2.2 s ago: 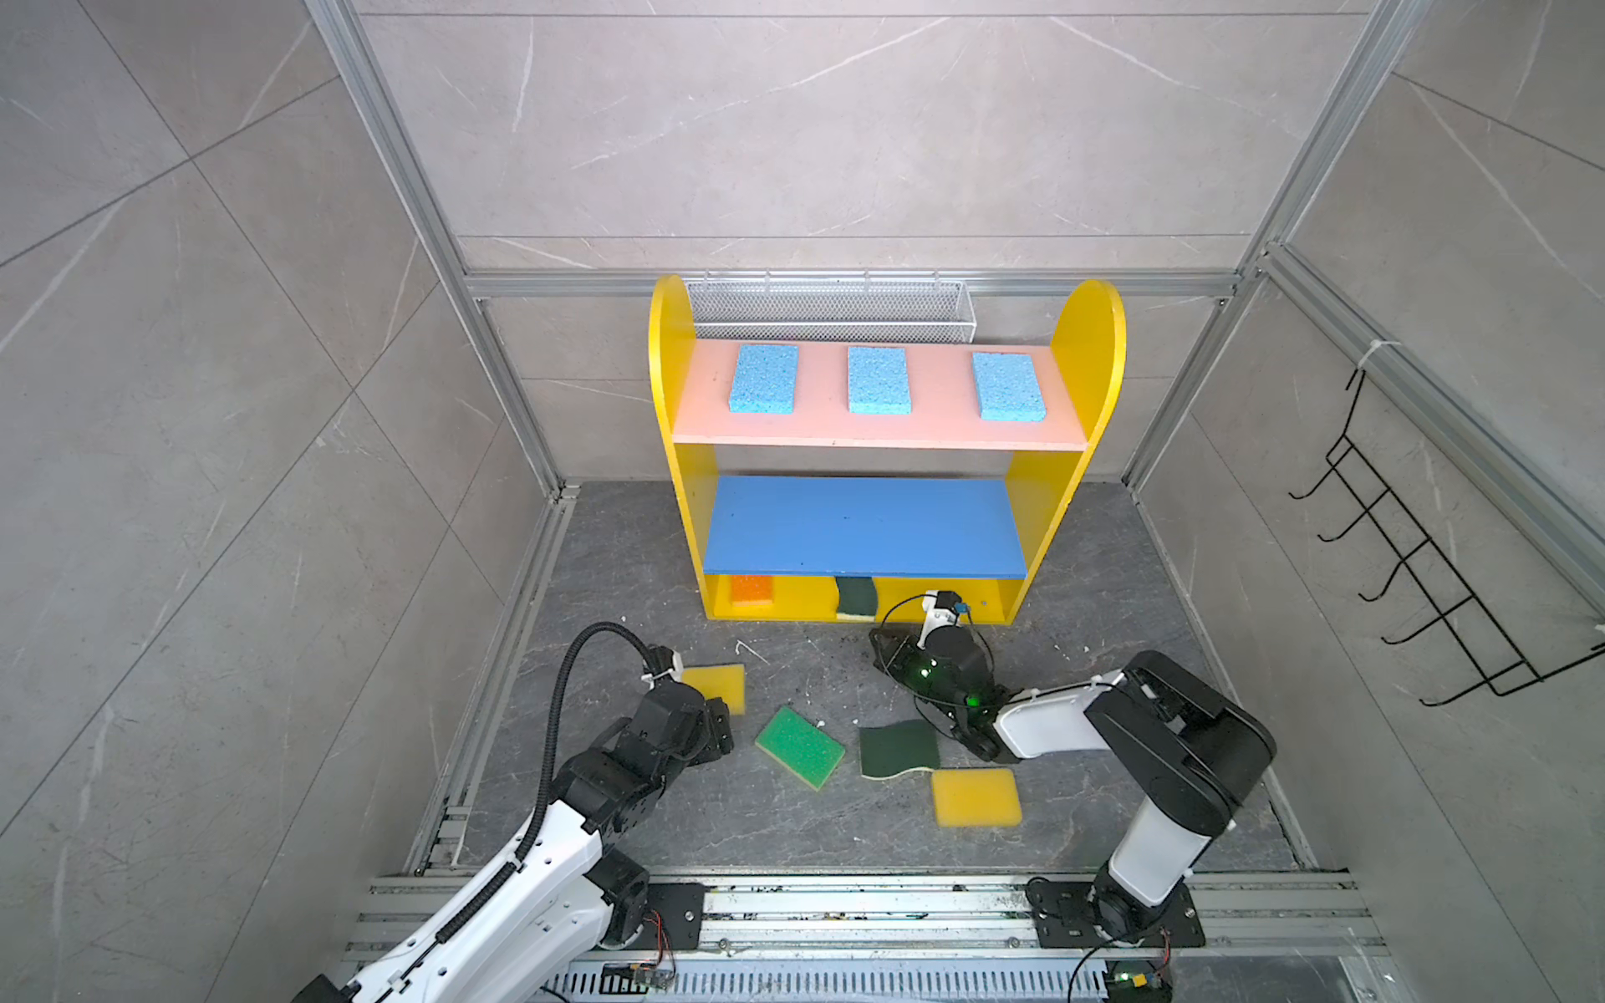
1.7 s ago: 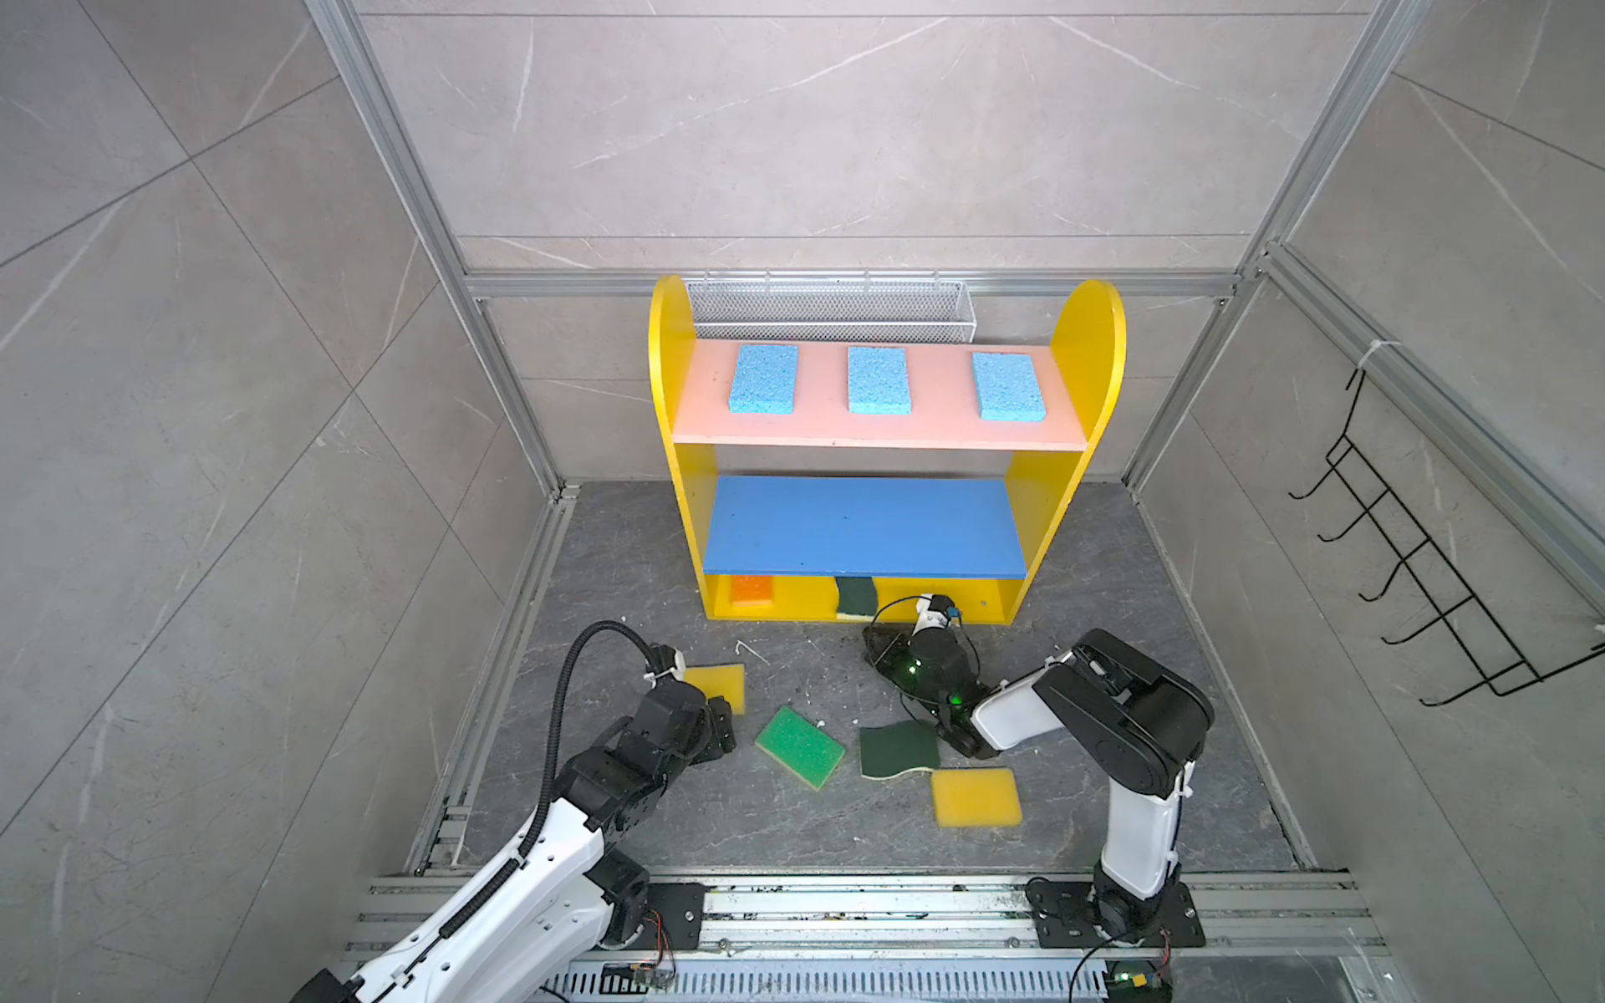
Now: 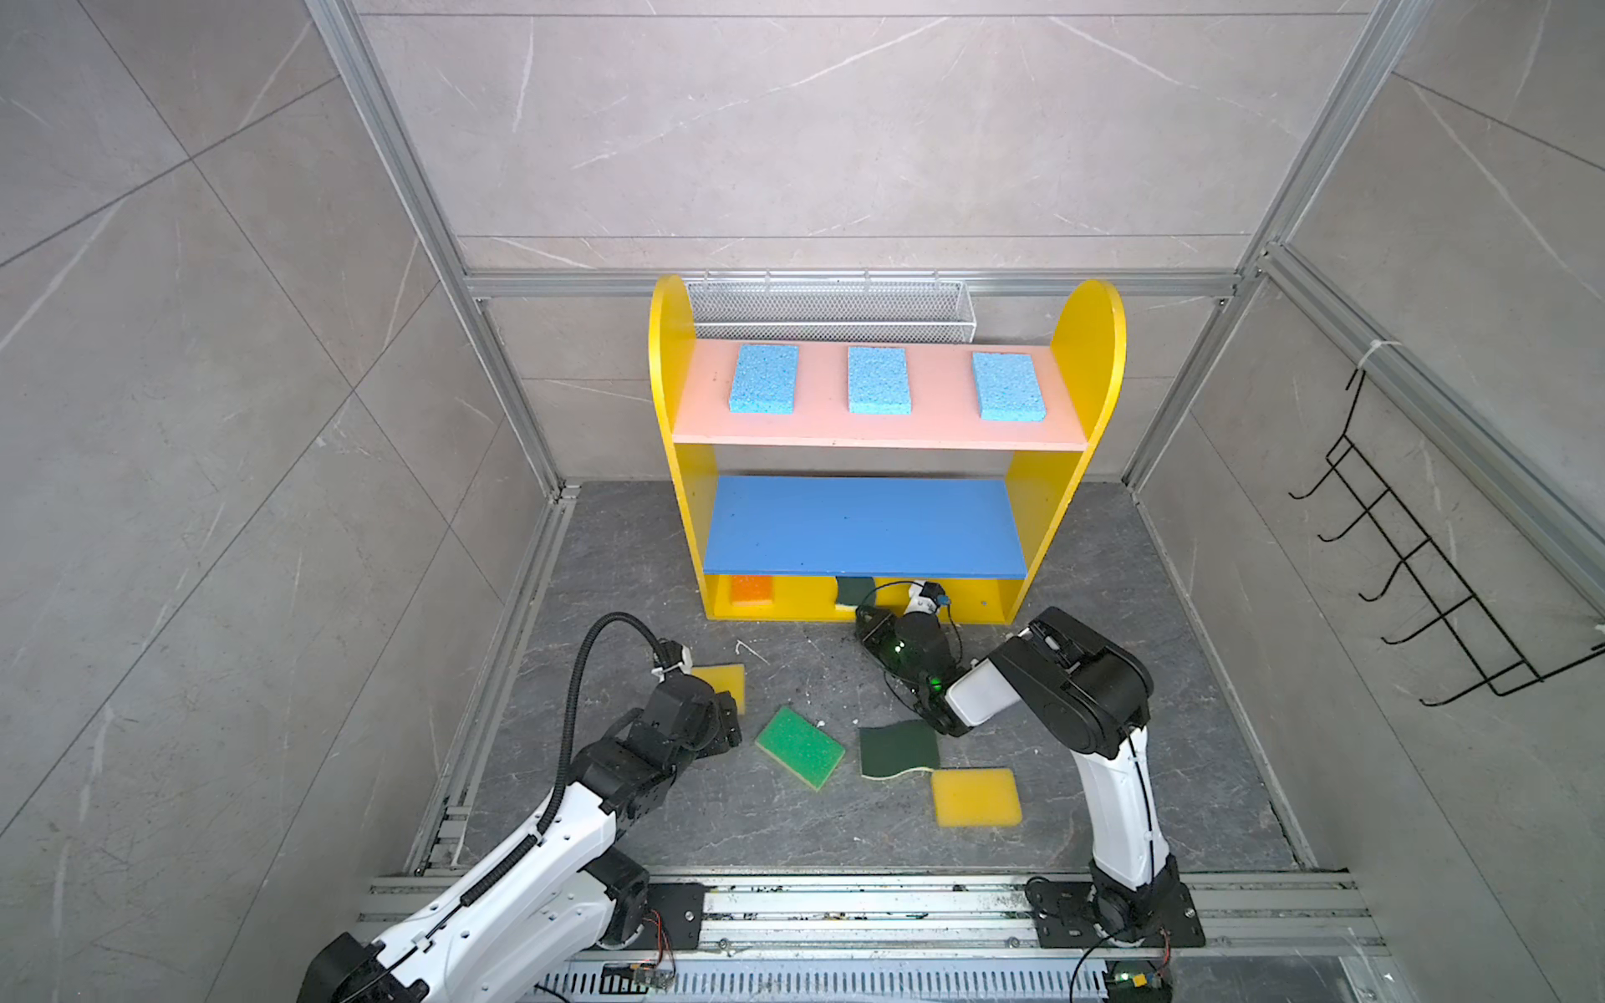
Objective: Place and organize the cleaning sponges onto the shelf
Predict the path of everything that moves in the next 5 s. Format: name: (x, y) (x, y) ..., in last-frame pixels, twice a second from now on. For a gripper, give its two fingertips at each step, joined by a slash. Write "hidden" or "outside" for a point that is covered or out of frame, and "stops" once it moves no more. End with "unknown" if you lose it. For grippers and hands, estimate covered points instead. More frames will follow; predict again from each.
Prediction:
dark green wavy sponge: (898, 747) (898, 747) (898, 747) (898, 747) (898, 747) (898, 747) (898, 747) (898, 746) (900, 736) (893, 717) (872, 697)
left gripper: (727, 697)/(737, 742) (727, 697)/(737, 742) (726, 698)/(736, 743) (723, 699)/(733, 744) (720, 698)/(730, 746) (722, 704)/(732, 751) (728, 697)/(738, 744) (735, 699)/(744, 746) (748, 706)/(755, 753) (762, 710)/(767, 754) (761, 709)/(766, 752)
right gripper: (853, 612)/(860, 607) (850, 607)/(860, 599) (851, 634)/(860, 624) (846, 666)/(860, 647) (858, 721)/(875, 684) (875, 766)/(886, 722) (888, 777)/(896, 726) (897, 773)/(900, 721) (907, 760)/(896, 712) (909, 734)/(886, 698) (895, 703)/(867, 680)

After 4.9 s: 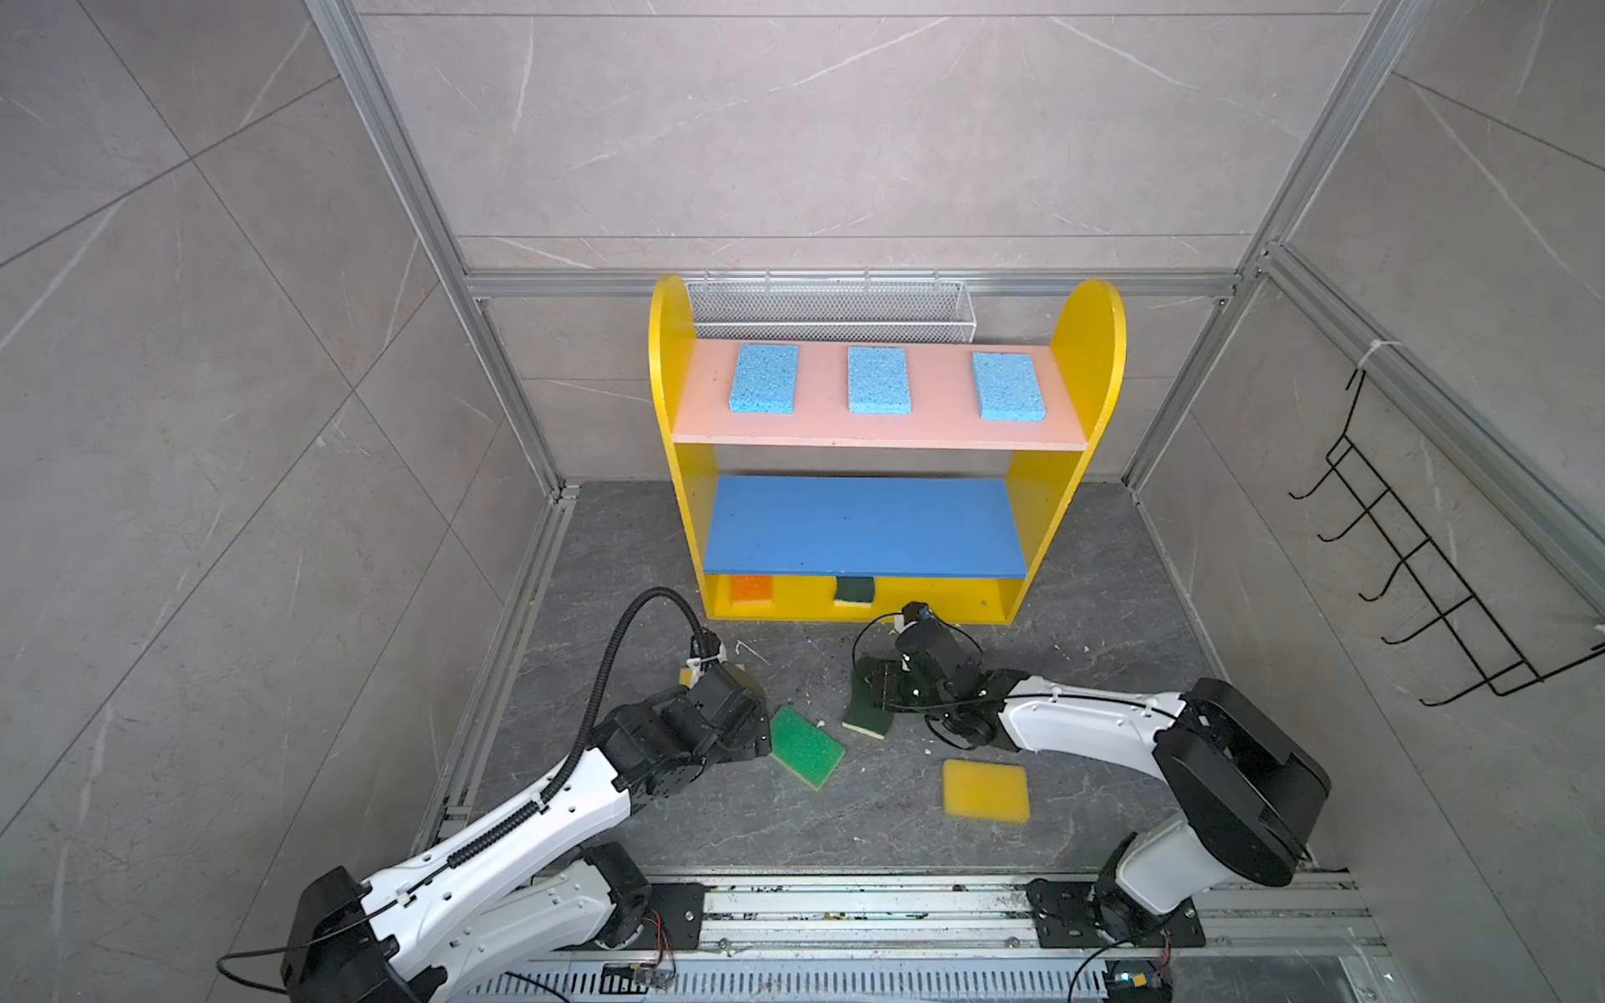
dark green wavy sponge: (873, 697) (870, 697) (870, 695) (870, 695) (870, 695) (870, 694) (875, 692) (906, 682) (939, 649) (962, 630) (962, 615)
right gripper: (895, 702)/(868, 680) (895, 707)/(865, 682) (865, 730)/(860, 687) (847, 721)/(864, 687) (839, 716)/(868, 687) (841, 711)/(875, 688) (850, 701)/(891, 693) (885, 692)/(925, 689) (921, 661)/(961, 655) (944, 644)/(982, 639) (945, 632)/(982, 625)

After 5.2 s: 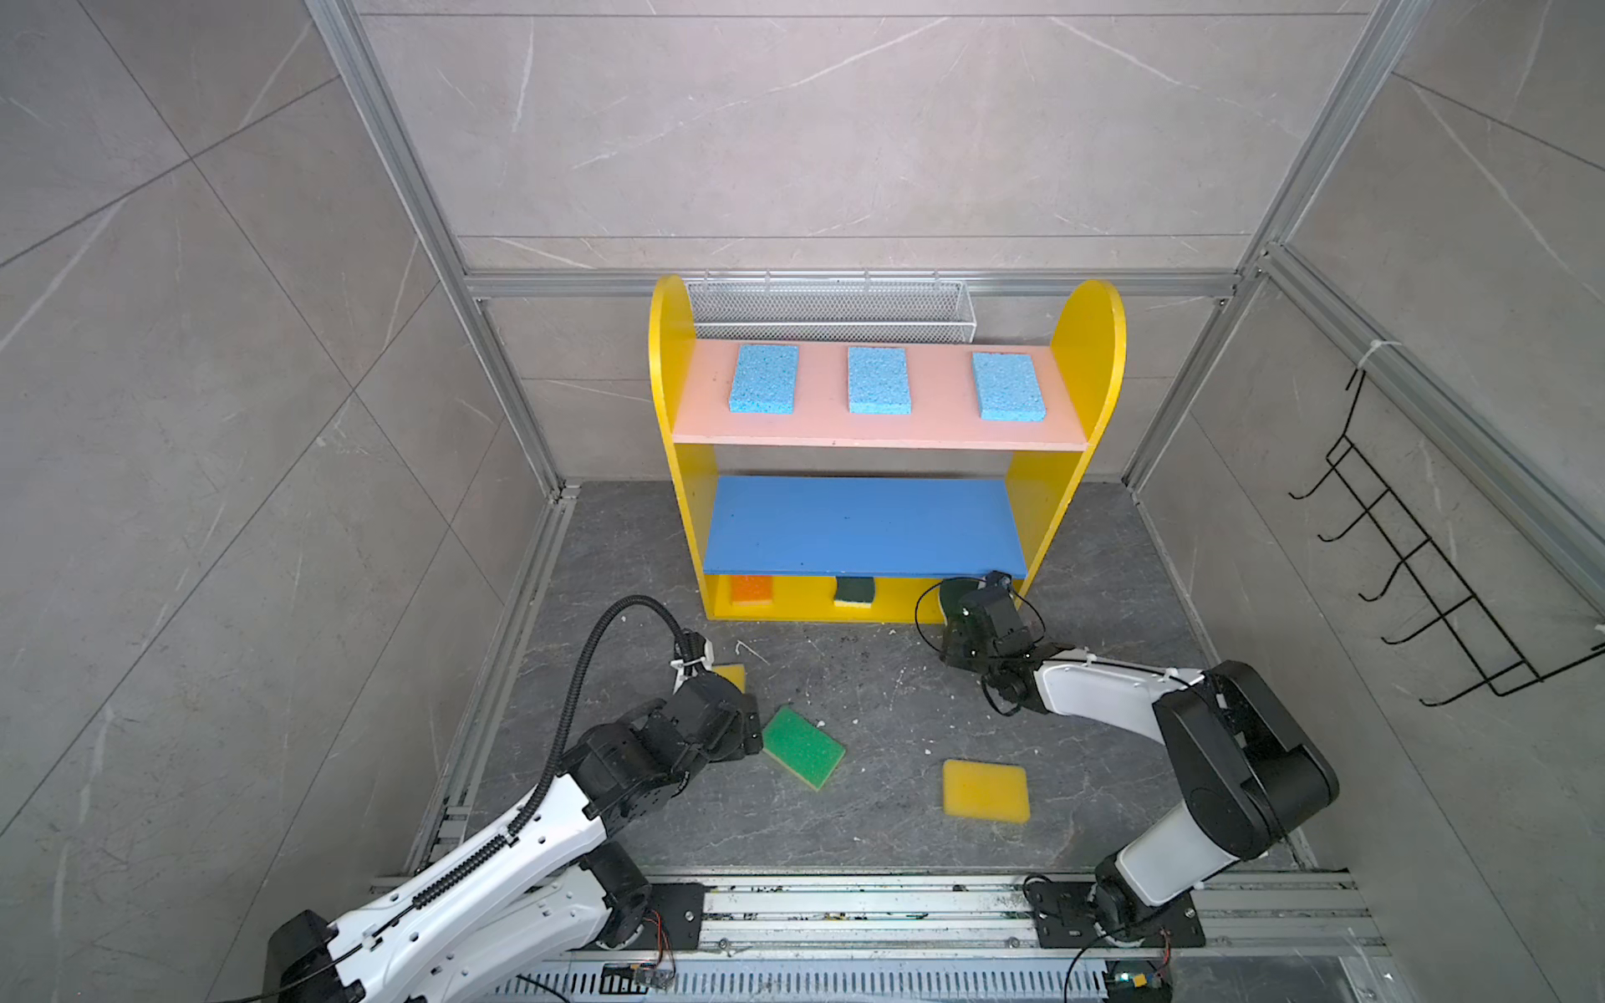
right gripper: (943, 627)/(980, 619) (938, 627)/(976, 619) (944, 622)/(981, 617) (939, 617)/(978, 615) (932, 611)/(972, 612) (930, 607)/(971, 610) (930, 607)/(971, 609) (929, 607)/(972, 609) (929, 611)/(975, 609) (930, 617)/(978, 609) (950, 659)/(980, 642)

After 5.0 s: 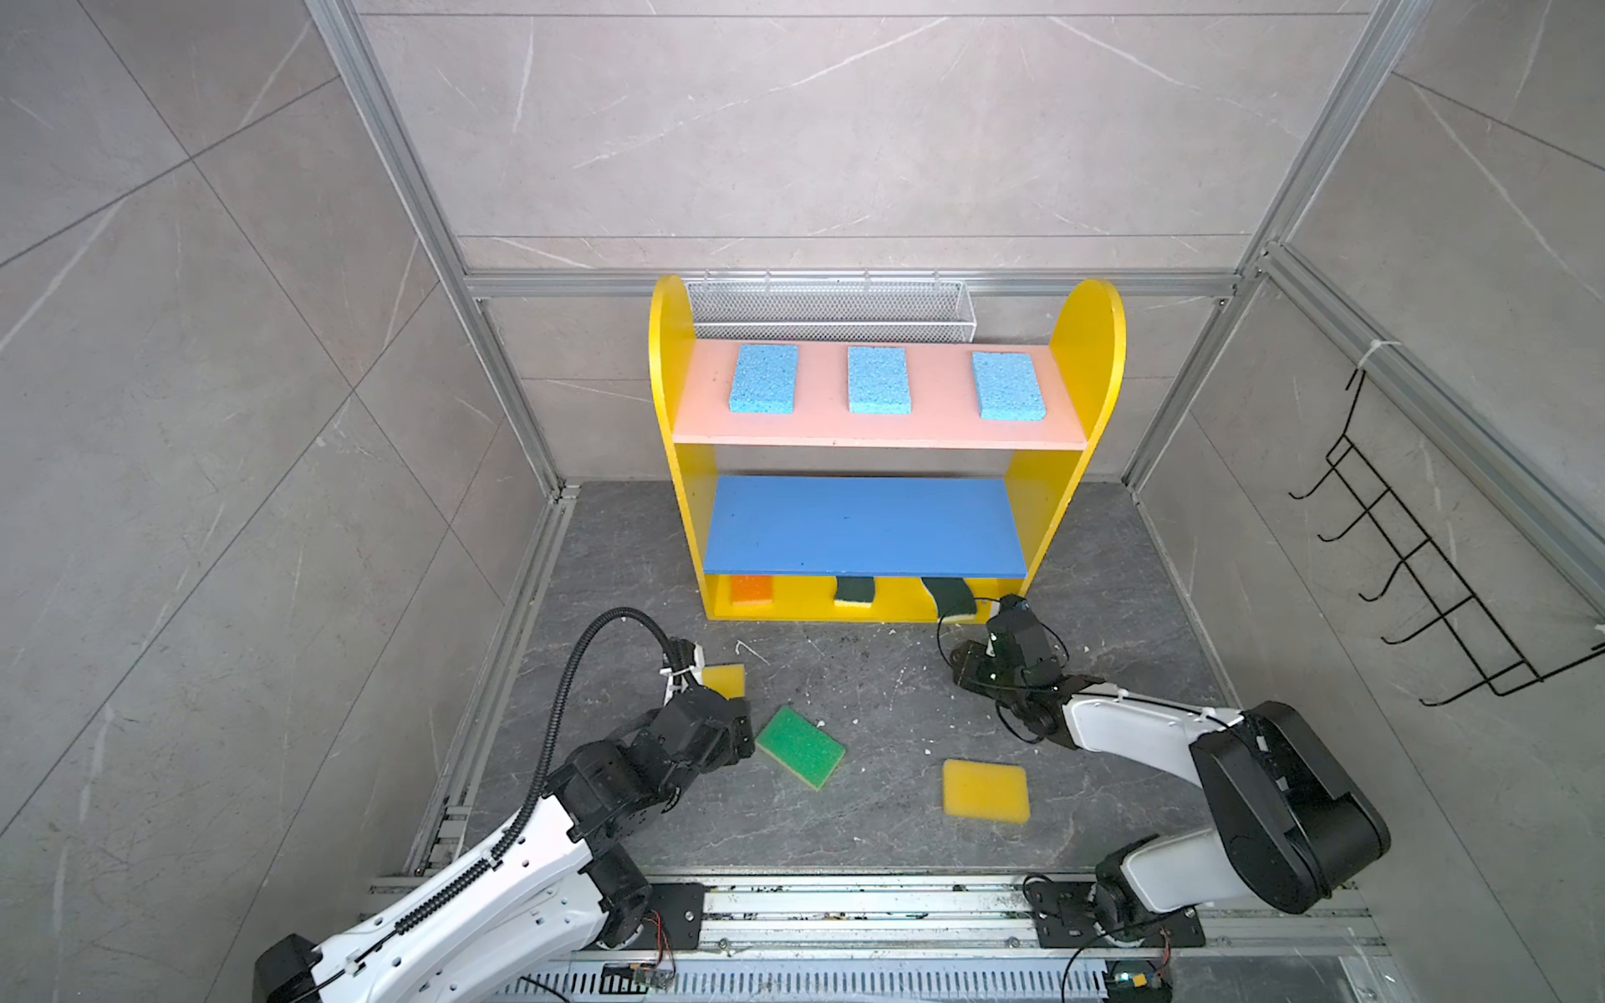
right gripper: (950, 659)/(980, 642) (963, 647)/(978, 632) (957, 639)/(970, 627) (951, 632)/(963, 622) (950, 627)/(960, 619) (954, 626)/(962, 618) (948, 620)/(958, 613) (937, 614)/(945, 606) stops

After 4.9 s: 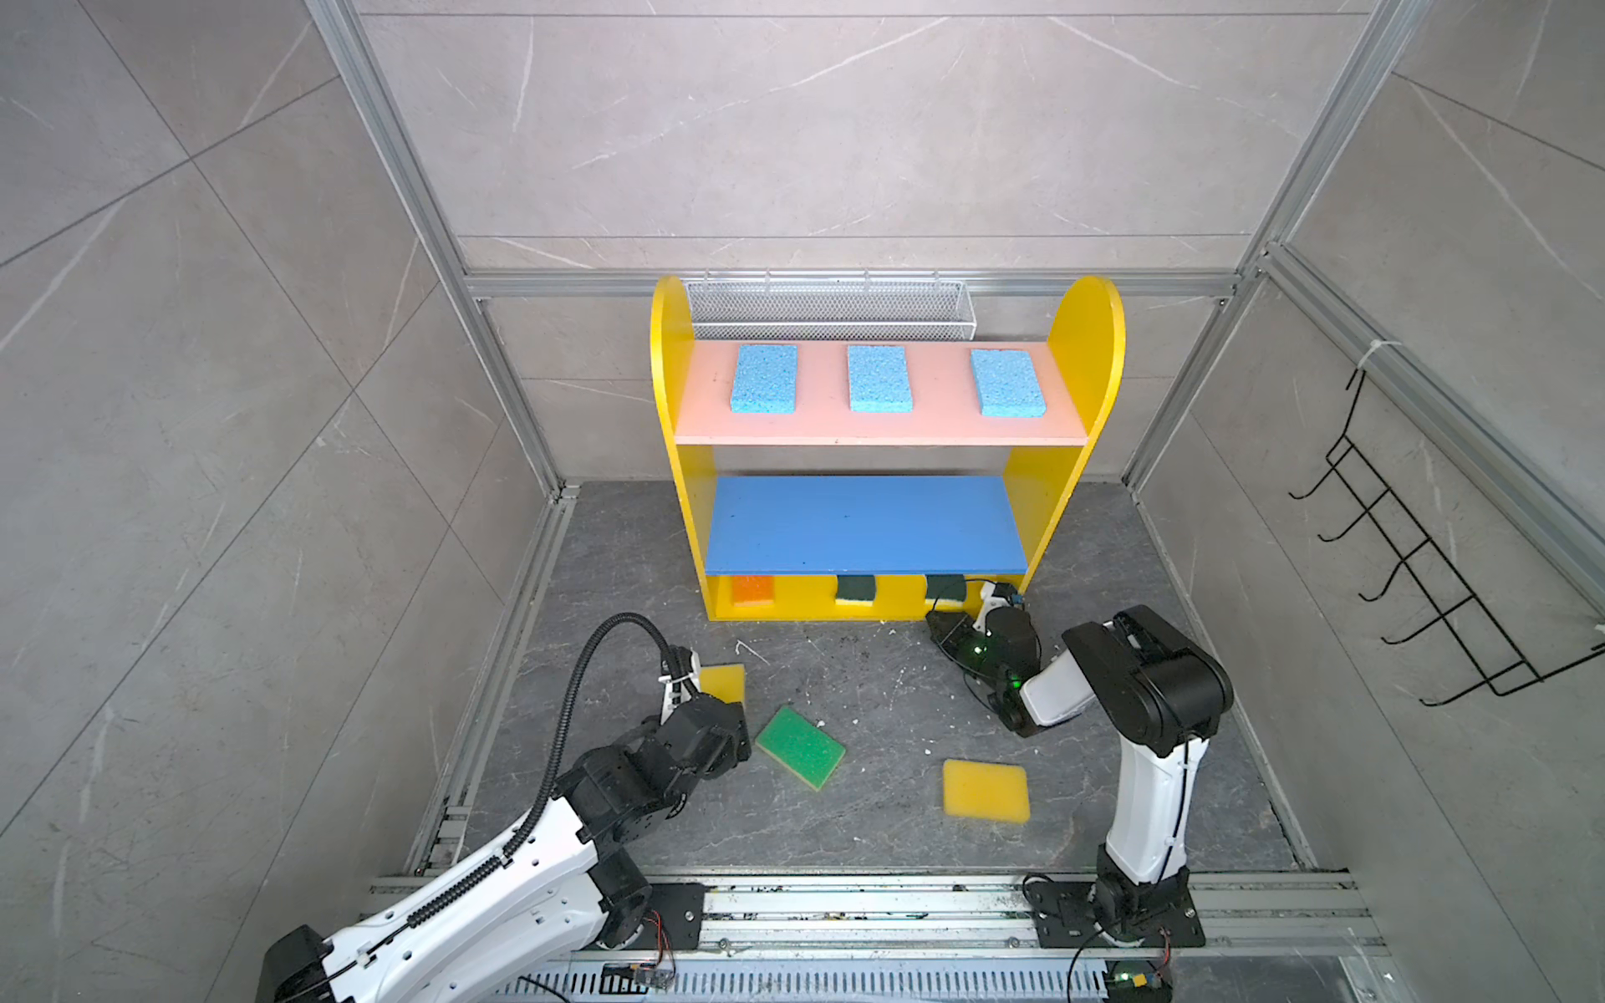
left gripper: (740, 707)/(747, 755) (740, 710)/(747, 757) (720, 712)/(727, 757) (733, 698)/(744, 743) (772, 709)/(779, 751) (810, 720)/(807, 763) (820, 726)/(811, 769) (822, 727)/(810, 772) (833, 722)/(820, 767) (840, 720)/(828, 765) (820, 730)/(805, 775)
right gripper: (925, 619)/(935, 612) (940, 629)/(950, 622) (973, 612)/(980, 599) (984, 658)/(988, 631) (992, 681)/(986, 646) (999, 694)/(992, 659) (1005, 701)/(995, 666) (998, 704)/(986, 671) stops

